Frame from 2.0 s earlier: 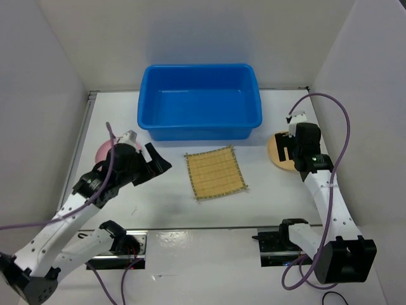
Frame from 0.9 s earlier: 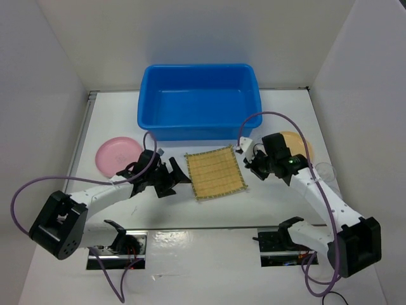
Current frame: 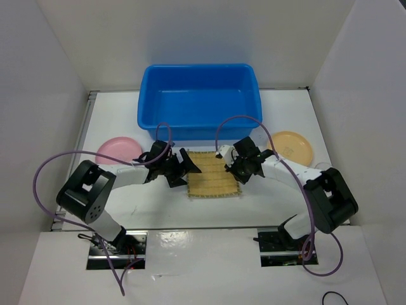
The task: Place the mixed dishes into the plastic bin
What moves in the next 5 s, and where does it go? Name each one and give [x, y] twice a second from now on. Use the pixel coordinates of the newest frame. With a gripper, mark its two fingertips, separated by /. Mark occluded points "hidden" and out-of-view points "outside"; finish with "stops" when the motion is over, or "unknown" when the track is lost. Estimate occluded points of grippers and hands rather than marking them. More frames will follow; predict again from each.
woven bamboo mat: [213, 174] [214, 173] [220, 169] [224, 170] [228, 166] [231, 158] [243, 112] [229, 85] [223, 95] [220, 104] [221, 110]
robot's left gripper: [187, 183]/[200, 172] [192, 179]/[203, 170] [199, 176]/[203, 173] [204, 178]/[206, 176] [209, 170]/[209, 170] [212, 160]/[212, 160] [223, 117]/[223, 117] [212, 87]/[212, 87] [208, 96]/[208, 96] [205, 107]/[205, 106] [198, 118]/[207, 105]
robot's right gripper: [236, 180]/[236, 180] [234, 178]/[234, 178] [234, 176]/[234, 176] [234, 175]/[234, 175] [242, 169]/[242, 169] [284, 151]/[284, 151] [292, 158]/[292, 158] [297, 154]/[297, 154] stops

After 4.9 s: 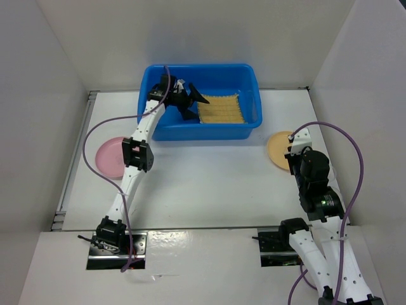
pink plate: [119, 157] [119, 157] [119, 157] [119, 157] [119, 157] [101, 117] [130, 57] [193, 83] [214, 107] [218, 109] [219, 109]
robot's left gripper: [199, 117]/[208, 103] [172, 125]/[187, 115] [96, 119]/[118, 107] [92, 185]/[107, 168] [101, 181]/[108, 171] [94, 145]/[94, 145] [111, 73]/[111, 73] [179, 94]/[179, 94] [197, 120]/[197, 120] [195, 121]/[208, 110] [161, 79]/[180, 69]
robot's right gripper: [295, 154]/[297, 153] [294, 154]/[298, 153] [291, 155]/[295, 154] [289, 155]/[293, 154] [289, 155]/[293, 154] [288, 156]/[293, 154] [288, 156]/[292, 154] [288, 156]/[292, 154] [288, 156]/[293, 155] [282, 158]/[300, 153] [280, 162]/[288, 158]

